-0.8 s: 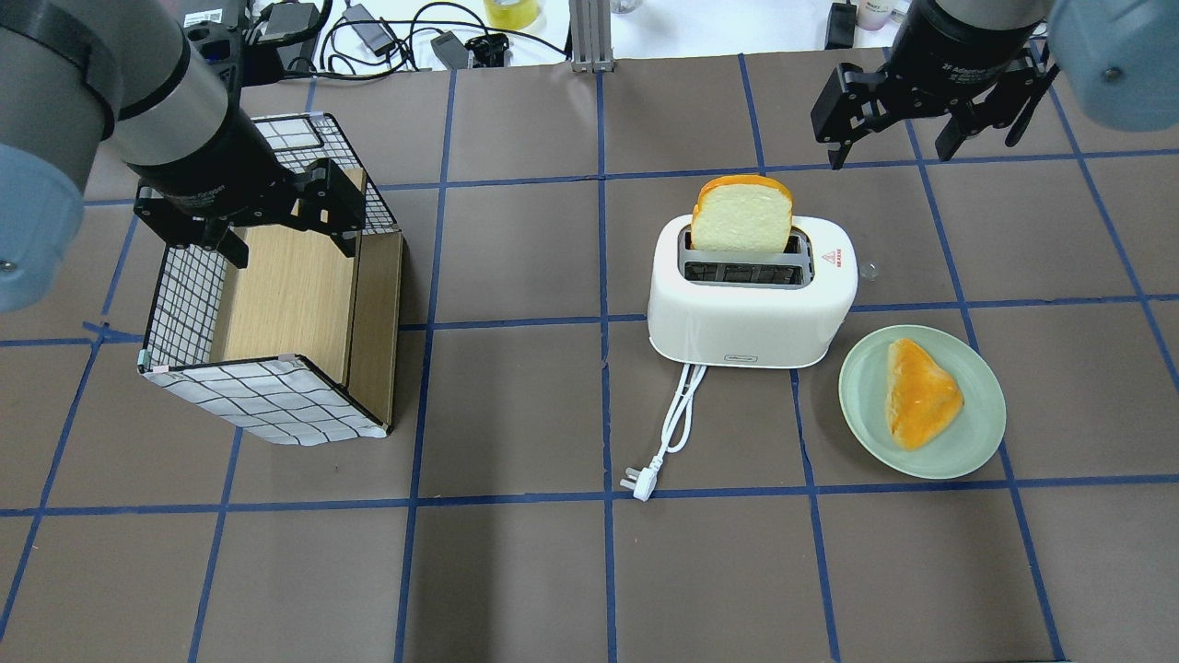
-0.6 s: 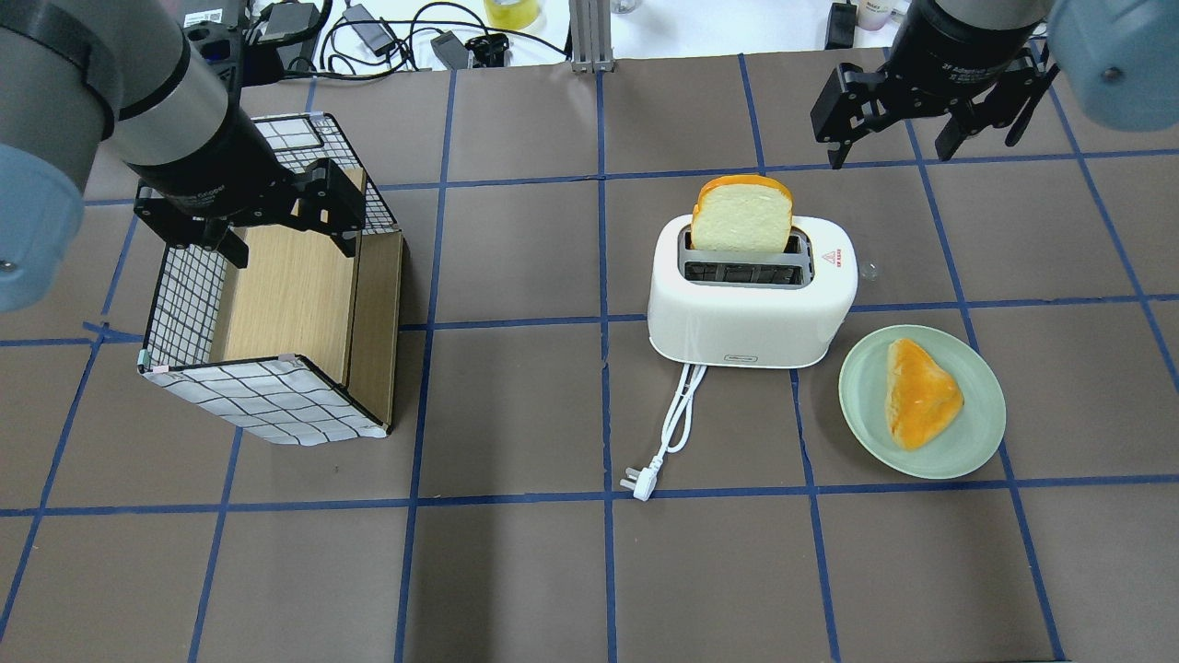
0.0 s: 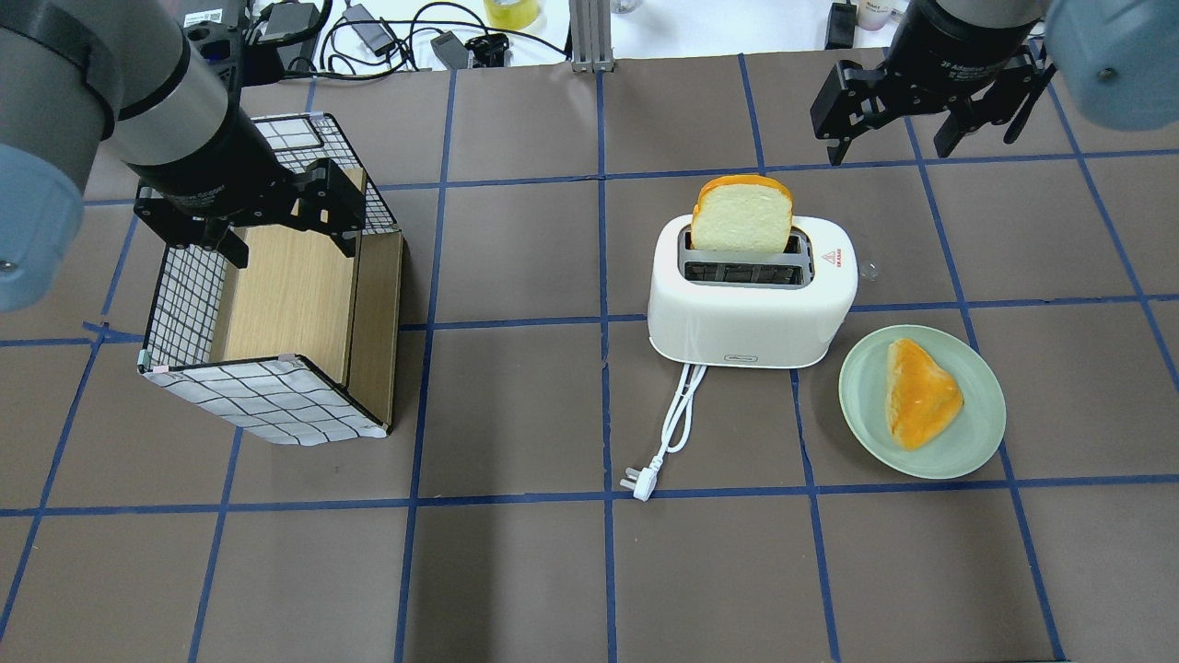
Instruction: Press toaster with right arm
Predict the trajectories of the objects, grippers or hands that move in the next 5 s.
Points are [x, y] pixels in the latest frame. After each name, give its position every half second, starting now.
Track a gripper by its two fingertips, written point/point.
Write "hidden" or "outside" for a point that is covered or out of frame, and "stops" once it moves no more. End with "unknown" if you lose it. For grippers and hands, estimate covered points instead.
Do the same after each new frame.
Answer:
robot's right gripper: [839, 152]/[935, 148] [836, 152]/[931, 148] [850, 150]/[944, 145] [913, 152]/[994, 148] [910, 177]/[939, 178] [895, 208]/[898, 209] [883, 251]/[883, 251] [873, 250]/[873, 251] [873, 246]/[873, 246] [874, 253]/[874, 253] [871, 257]/[871, 258]

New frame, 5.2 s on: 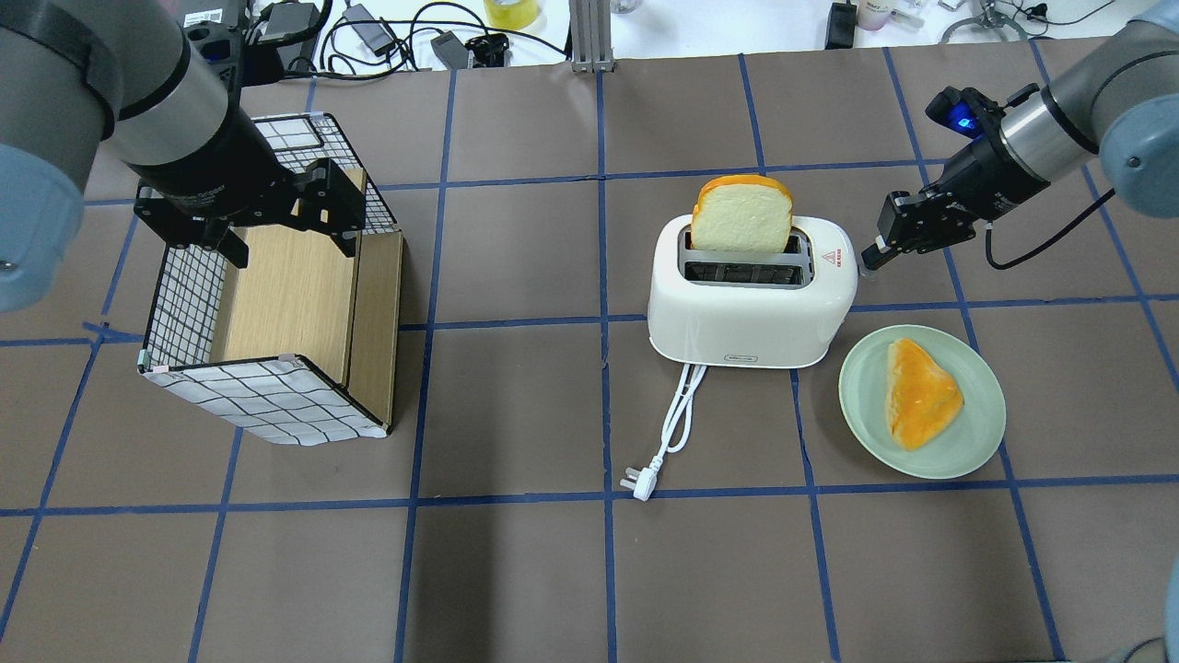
slice of bread: [742, 219] [744, 226] [745, 244] [747, 251] [753, 253] [753, 256] [752, 246] [747, 217] stops
robot's right gripper: [870, 259]/[871, 259] [870, 265]/[870, 265] [862, 287]/[862, 287] [862, 294]/[862, 295] [864, 301]/[864, 301] [864, 309]/[864, 309] [874, 299]/[874, 299] [925, 238]/[926, 239] [977, 175]/[1012, 178] [996, 120]/[1088, 126] [906, 104]/[1004, 106]

